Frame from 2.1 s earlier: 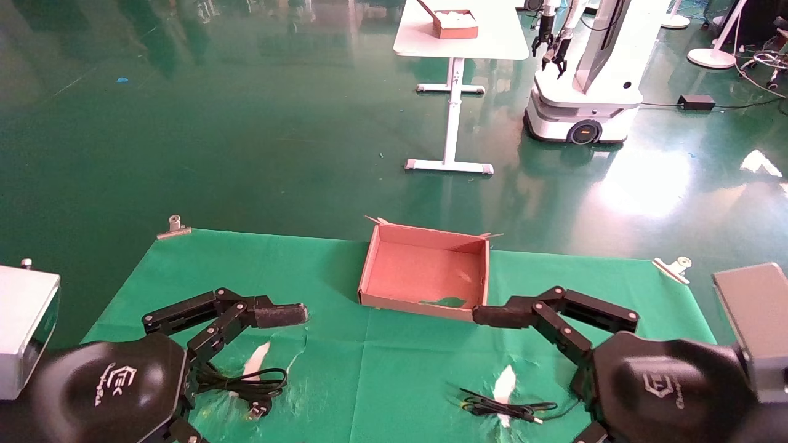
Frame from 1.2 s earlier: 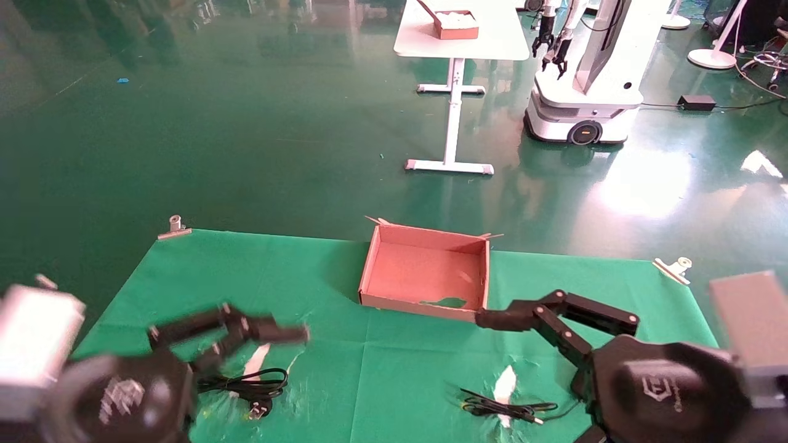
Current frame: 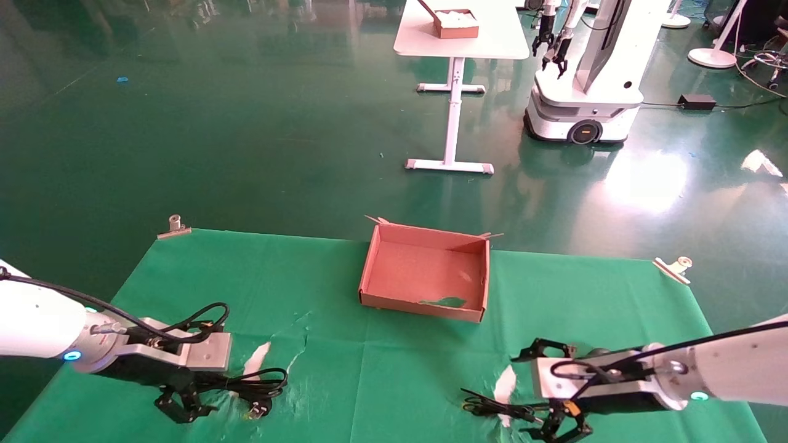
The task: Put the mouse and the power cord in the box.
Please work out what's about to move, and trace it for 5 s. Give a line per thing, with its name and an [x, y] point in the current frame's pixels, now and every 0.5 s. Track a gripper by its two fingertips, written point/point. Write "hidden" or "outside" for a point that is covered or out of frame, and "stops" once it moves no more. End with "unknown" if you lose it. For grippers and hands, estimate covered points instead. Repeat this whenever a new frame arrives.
black coiled power cord: [241, 388] [241, 388] [241, 388] [241, 388] [245, 383] [236, 379] [286, 216] [320, 163] [357, 232] [421, 269] [440, 247]
black wired mouse: [598, 367] [598, 367] [598, 367] [598, 367] [598, 367] [598, 367] [472, 284] [403, 277] [412, 281] [418, 282] [420, 282]
robot's left gripper: [219, 402]/[231, 352] [213, 401]/[226, 353] [210, 403]/[225, 356] [214, 397]/[225, 361] [220, 387]/[225, 371] [214, 379]/[216, 371] [274, 241]/[271, 235] [313, 193]/[311, 187] [336, 244]/[335, 238] [391, 278]/[392, 271] [414, 239]/[415, 233]
robot's right gripper: [523, 414]/[518, 362] [524, 419]/[519, 367] [526, 422]/[520, 371] [522, 416]/[518, 376] [518, 405]/[516, 386] [517, 366]/[517, 360] [493, 233]/[494, 228] [445, 230]/[447, 226] [465, 218]/[469, 212] [549, 109]/[563, 87] [602, 69]/[636, 15]

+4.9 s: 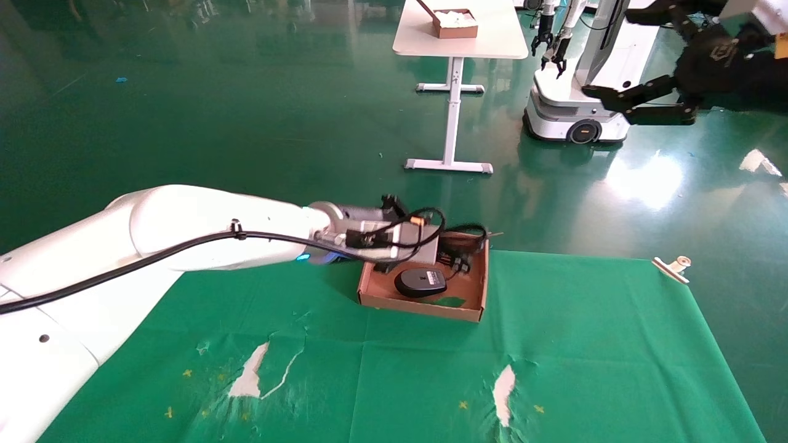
black coiled power cord: [441, 246] [436, 252] [435, 268] stops
robot's left gripper: [411, 246]/[412, 239] [417, 246]/[418, 236] [418, 296]/[414, 269] [408, 330]/[394, 281] [370, 361]/[354, 292] [304, 430]/[301, 325] outside/[292, 333] [295, 442]/[295, 331] stops
robot's right gripper: [596, 72]/[627, 22] [605, 74]/[645, 10] [578, 109]/[617, 47] [545, 167]/[577, 106] [512, 255]/[535, 185] [484, 395]/[493, 297] [480, 440]/[484, 328] [481, 427]/[486, 320] stops

